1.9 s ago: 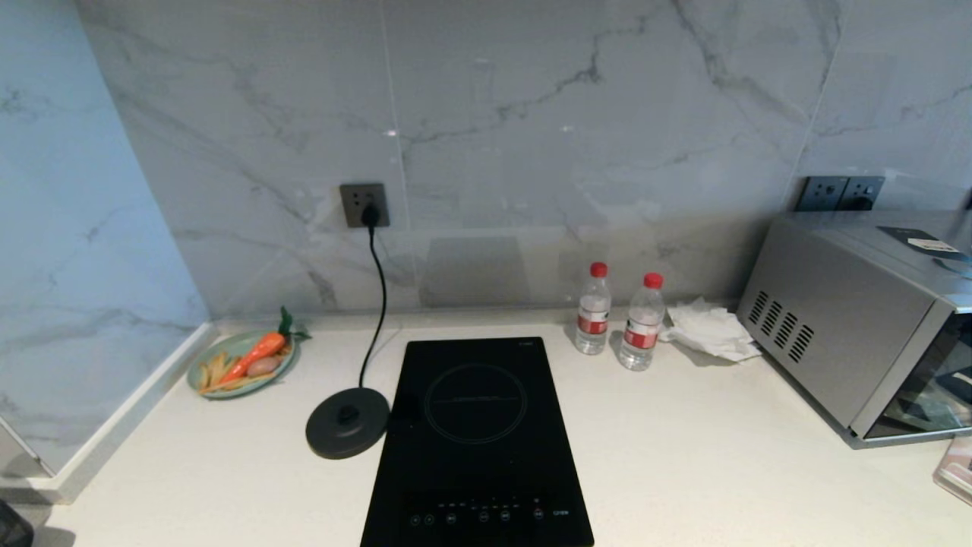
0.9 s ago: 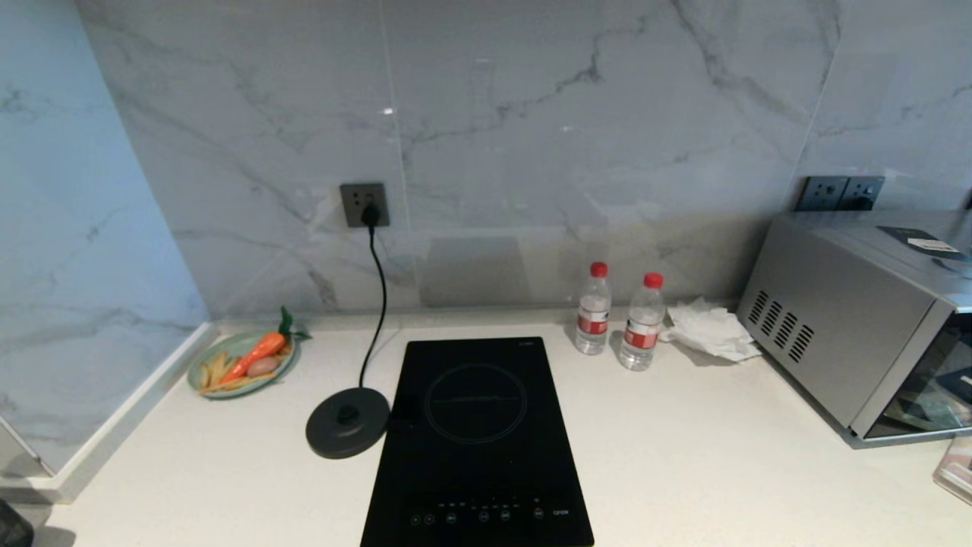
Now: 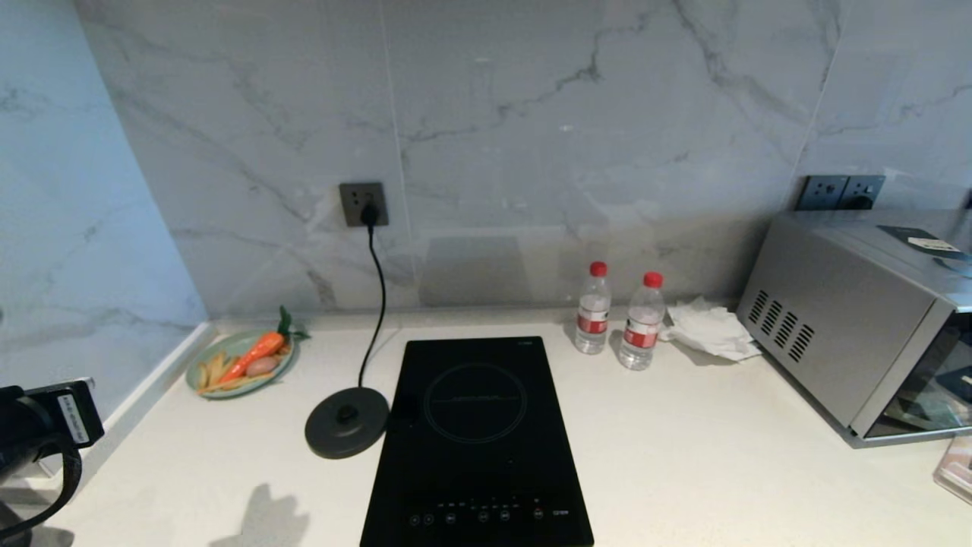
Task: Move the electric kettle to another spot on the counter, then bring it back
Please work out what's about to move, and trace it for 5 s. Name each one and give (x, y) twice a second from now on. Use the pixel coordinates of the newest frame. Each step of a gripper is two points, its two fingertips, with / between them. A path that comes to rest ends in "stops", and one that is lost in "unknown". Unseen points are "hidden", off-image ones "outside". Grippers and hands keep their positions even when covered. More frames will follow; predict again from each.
black electric kettle: (3, 532) (3, 532) (3, 532) (3, 532) (2, 534) (7, 526) (5, 528) (5, 529) (6, 527) (16, 508) (38, 465)
round black kettle base: (348, 422) (348, 422) (348, 422) (347, 423) (350, 425) (391, 425) (390, 428) (389, 428) (389, 426) (392, 410) (399, 381)
robot's left gripper: (86, 372)/(90, 372) (54, 384)/(58, 383) (64, 381)/(68, 381) (53, 369)/(57, 369) (50, 366)/(53, 366) (50, 367)/(53, 367) (66, 380)/(69, 380) (45, 421)/(48, 421) (24, 421)/(27, 420) (22, 404)/(25, 403) (27, 408)/(30, 408)

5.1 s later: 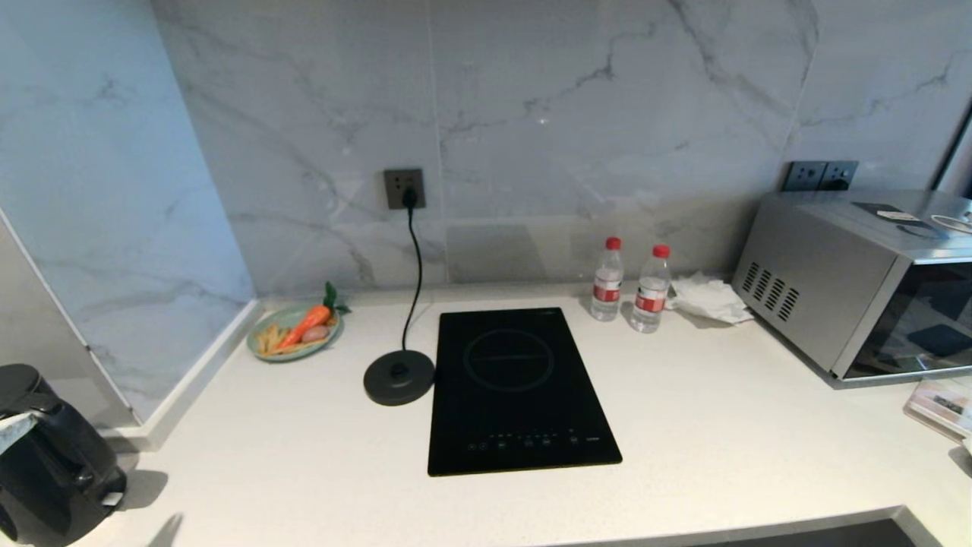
robot's left gripper: (28, 410)/(31, 409) (29, 429)/(32, 428) (73, 428)/(76, 427) (72, 428)/(94, 424) (66, 438)/(120, 429) (69, 432)/(137, 422) (80, 419)/(151, 407) (97, 407)/(170, 395) (96, 399)/(168, 384) stops

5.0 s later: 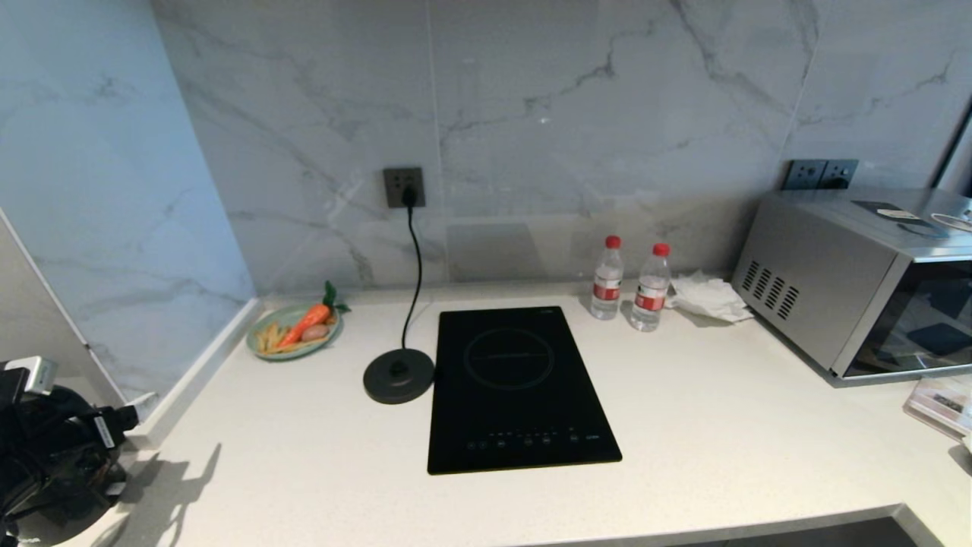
black electric kettle: (41, 459) (49, 459) (55, 457) (59, 457) (70, 447) (109, 425) (165, 400) (221, 374) (309, 329) (360, 319) (362, 321)
robot's left gripper: (101, 401)/(166, 387) (126, 394)/(142, 391) (125, 386)/(141, 383) (125, 389)/(143, 385) (130, 372)/(149, 370) (161, 368)/(179, 367) (229, 364)/(247, 365) (307, 322)/(325, 324) (399, 281)/(415, 284) (453, 274)/(470, 278) (439, 286)/(457, 290)

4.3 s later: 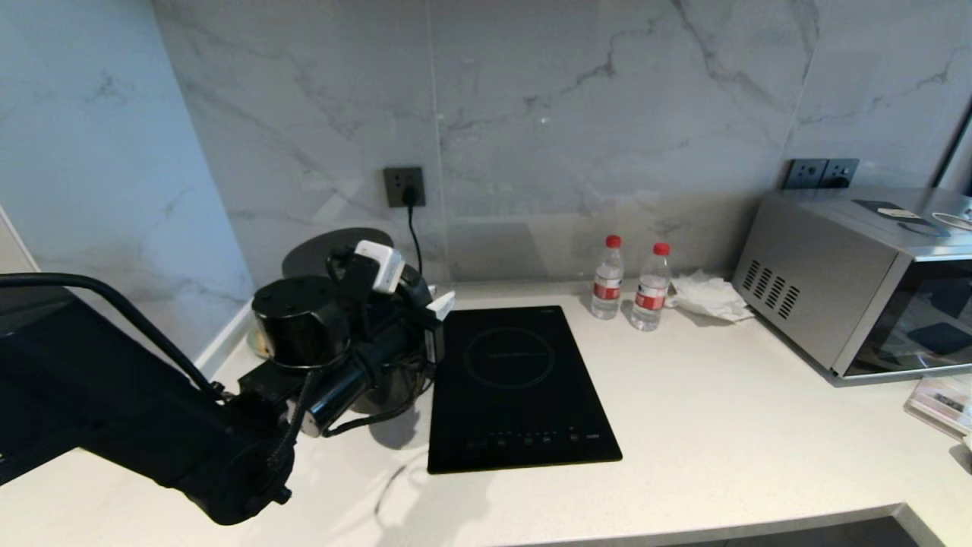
black electric kettle: (358, 318) (361, 320) (364, 322) (366, 324) (366, 324) (370, 326) (374, 341) (377, 354) (378, 364) (367, 372) (366, 374)
round black kettle base: (399, 377) hidden hidden hidden (392, 409) (386, 432) stops
robot's left gripper: (437, 277)/(453, 282) (454, 289)/(470, 293) (437, 279)/(455, 282) (439, 276)/(457, 279) (439, 277)/(456, 280) (439, 279)/(457, 282) (443, 285)/(461, 288) (446, 294)/(463, 296) (442, 308)/(458, 310) (428, 317)/(444, 319) (425, 333)/(440, 335)

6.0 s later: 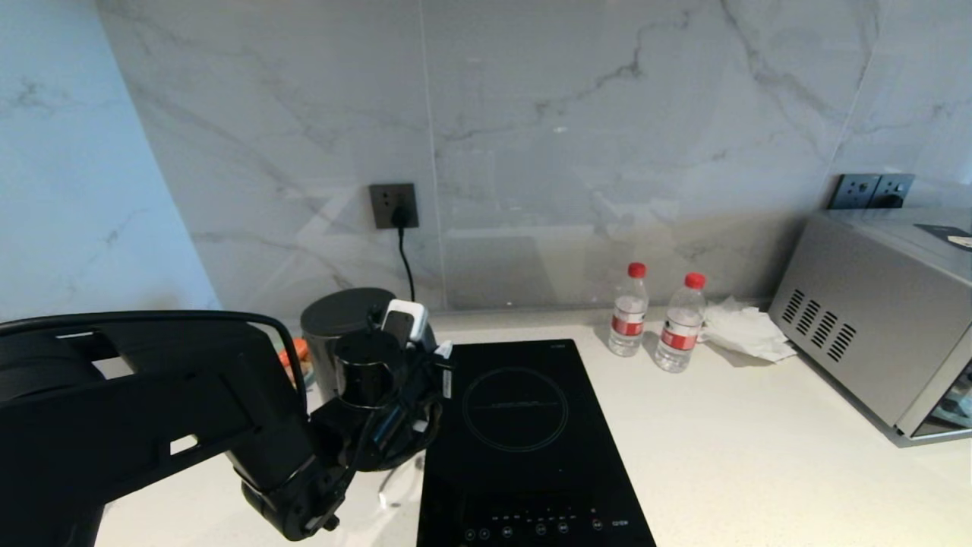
black electric kettle: (366, 378) (370, 378) (373, 379) (375, 381) (372, 384) (367, 384) (363, 384) (357, 385) (352, 386) (348, 386) (344, 388)
robot's left gripper: (434, 328)/(450, 331) (443, 338)/(458, 341) (446, 339)/(461, 342) (450, 340)/(465, 343) (447, 347)/(462, 350) (433, 344)/(473, 351) (415, 351)/(469, 359) (403, 357)/(464, 366) (389, 358)/(454, 365) (420, 376)/(486, 393) (427, 369)/(490, 387)

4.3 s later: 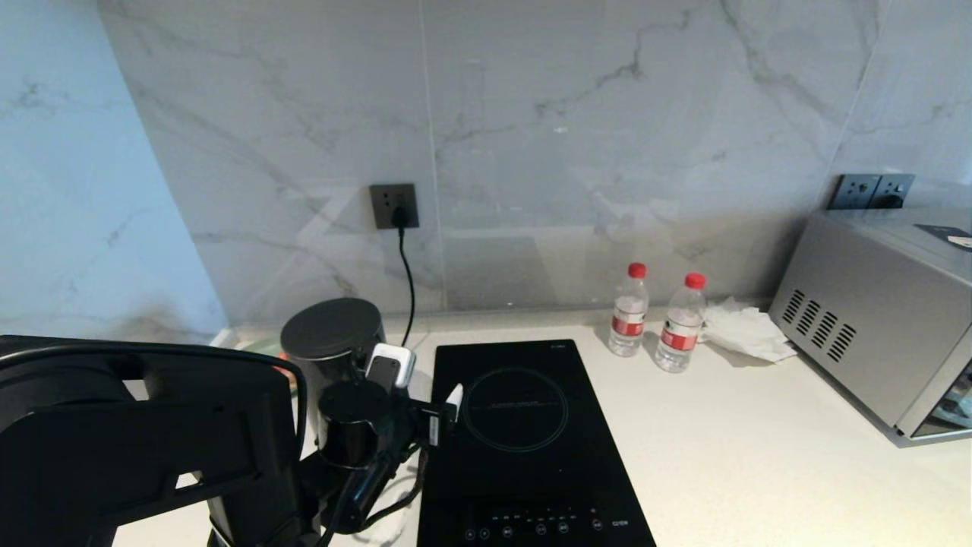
robot's left gripper: (398, 367)/(463, 377) (436, 382)/(499, 404) (415, 361)/(477, 375) (396, 373)/(459, 386) (407, 375)/(471, 385) (394, 382)/(459, 391) (359, 398)/(422, 408) (339, 426)/(405, 438) (355, 459)/(420, 484) (398, 460)/(462, 486) (426, 451)/(490, 474)

